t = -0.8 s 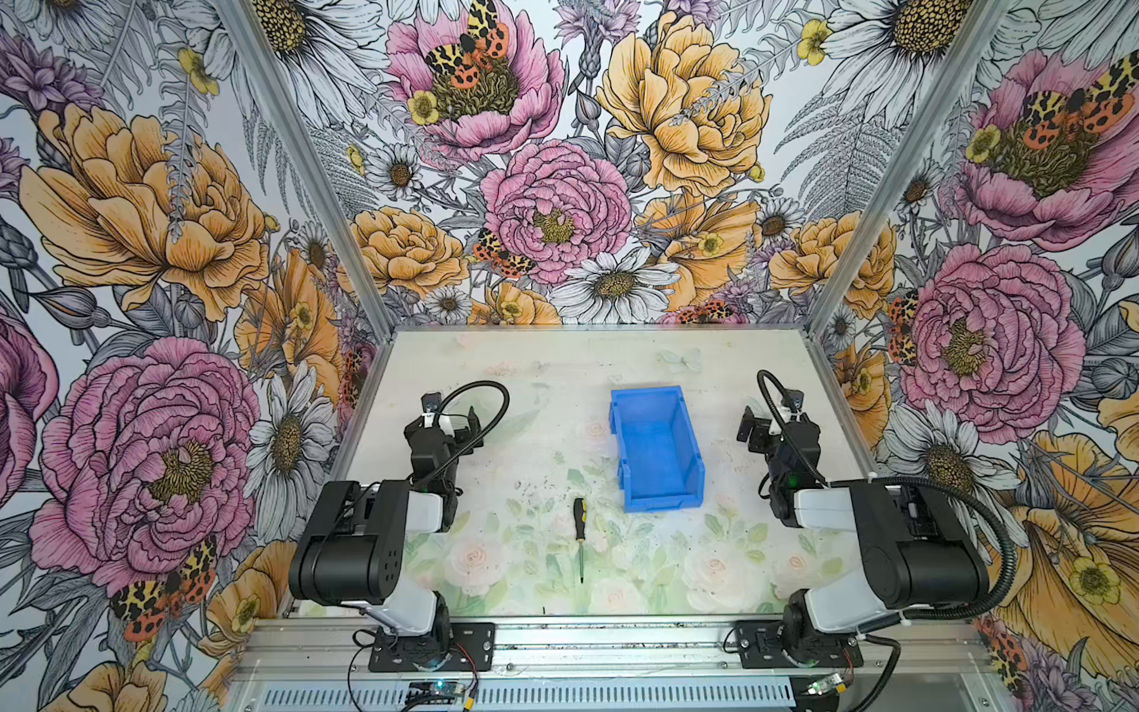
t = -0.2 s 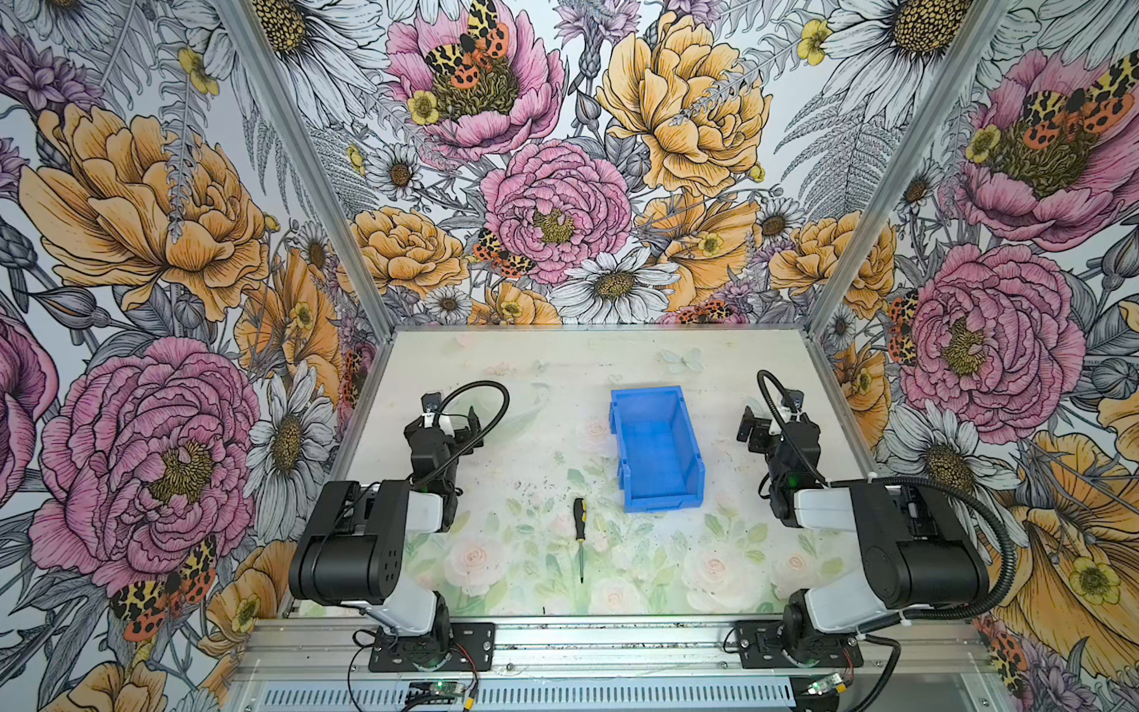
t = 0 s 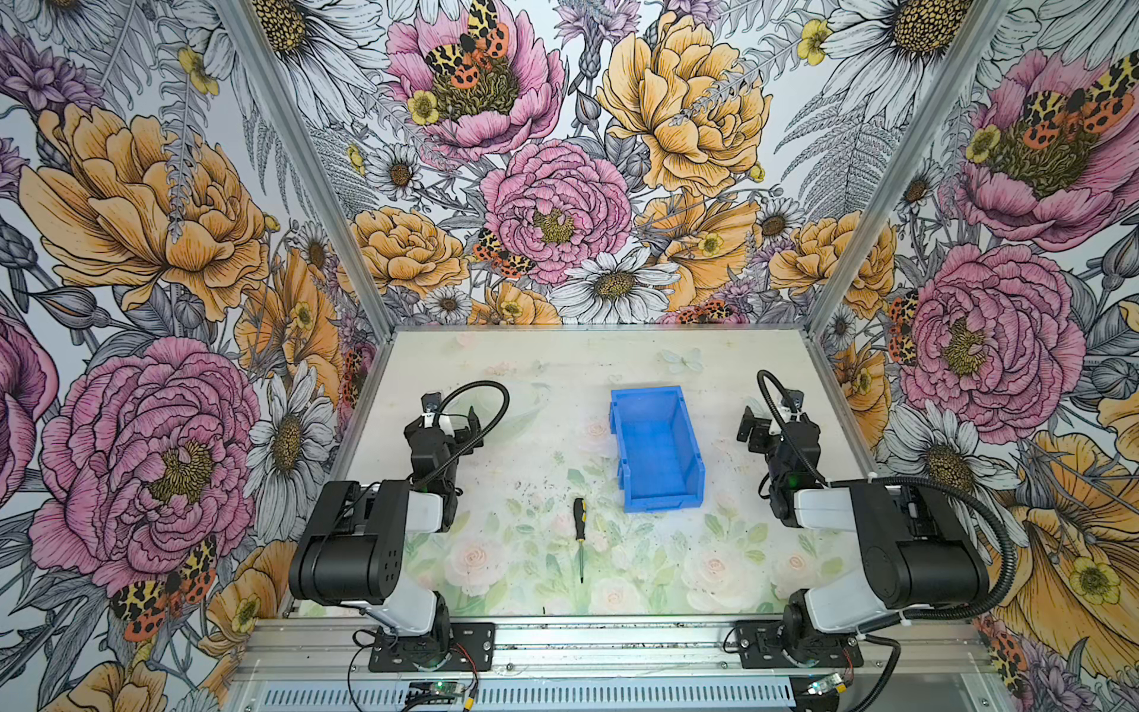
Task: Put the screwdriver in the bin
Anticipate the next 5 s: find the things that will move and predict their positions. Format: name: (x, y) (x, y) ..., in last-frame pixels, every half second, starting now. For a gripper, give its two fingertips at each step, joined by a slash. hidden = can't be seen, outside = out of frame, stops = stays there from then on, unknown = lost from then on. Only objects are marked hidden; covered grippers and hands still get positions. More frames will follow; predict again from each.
black and yellow screwdriver: (580, 536) (580, 536) (580, 536) (580, 536) (580, 536) (580, 536) (580, 536) (577, 533) (605, 479) (636, 447) (654, 444)
left gripper: (447, 418)/(473, 417) (439, 403)/(467, 401) (460, 398)/(488, 396) (529, 436)/(551, 442) (562, 484)/(585, 489) (569, 512)/(594, 514) (574, 519)/(587, 519) (572, 517)/(583, 517) (600, 464)/(610, 464) (630, 434)/(641, 434) (647, 432)/(657, 432)
right gripper: (744, 417)/(767, 420) (748, 407)/(773, 410) (746, 397)/(772, 400) (700, 429)/(726, 427) (676, 453)/(700, 451) (649, 504)/(672, 493) (650, 528)/(668, 481) (654, 528)/(673, 471) (669, 506)/(699, 454) (685, 486)/(724, 442) (694, 477)/(737, 436)

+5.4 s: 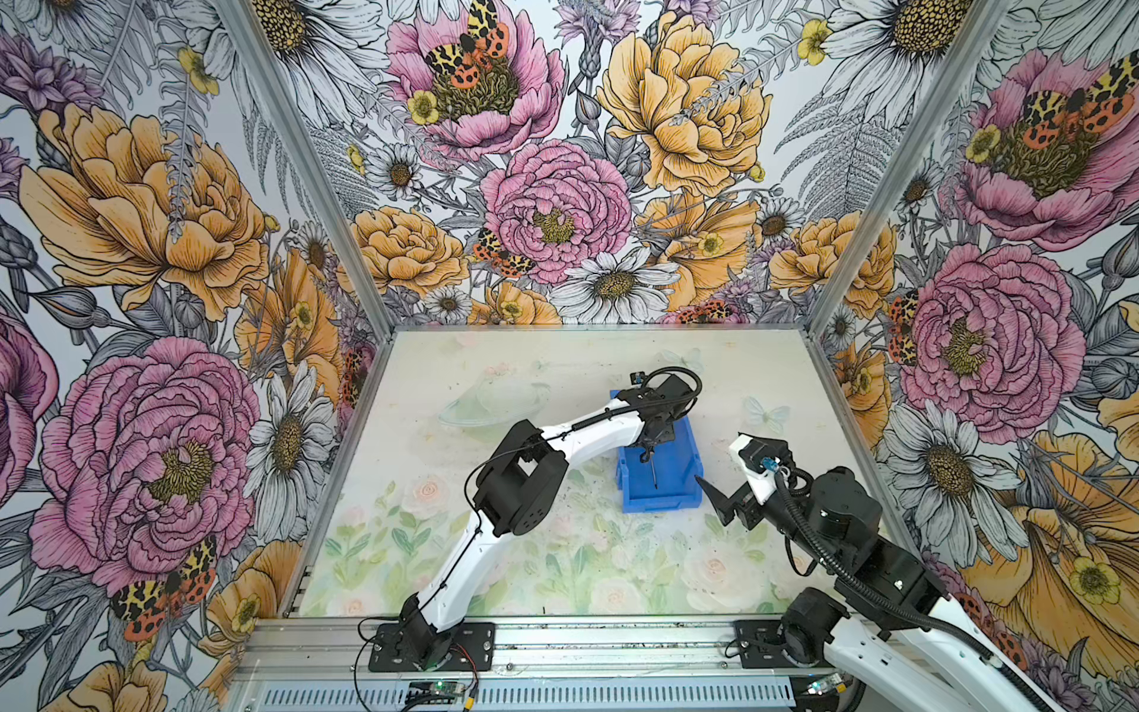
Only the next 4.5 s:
left gripper: (644, 438)/(655, 438) (644, 438)/(655, 438) (642, 437)/(658, 438) (647, 430)/(672, 432) (627, 424)/(652, 428) (530, 433)/(554, 438) (453, 436)/(480, 436) (436, 437)/(465, 434) (439, 430)/(466, 428) (440, 422)/(466, 420)
right gripper: (694, 477)/(737, 436) (695, 476)/(737, 435) (696, 475)/(739, 434) (699, 473)/(742, 434) (713, 461)/(749, 441) (743, 444)/(768, 450) (755, 445)/(780, 448) (752, 441)/(777, 443) (747, 429)/(772, 432) (742, 418)/(767, 422)

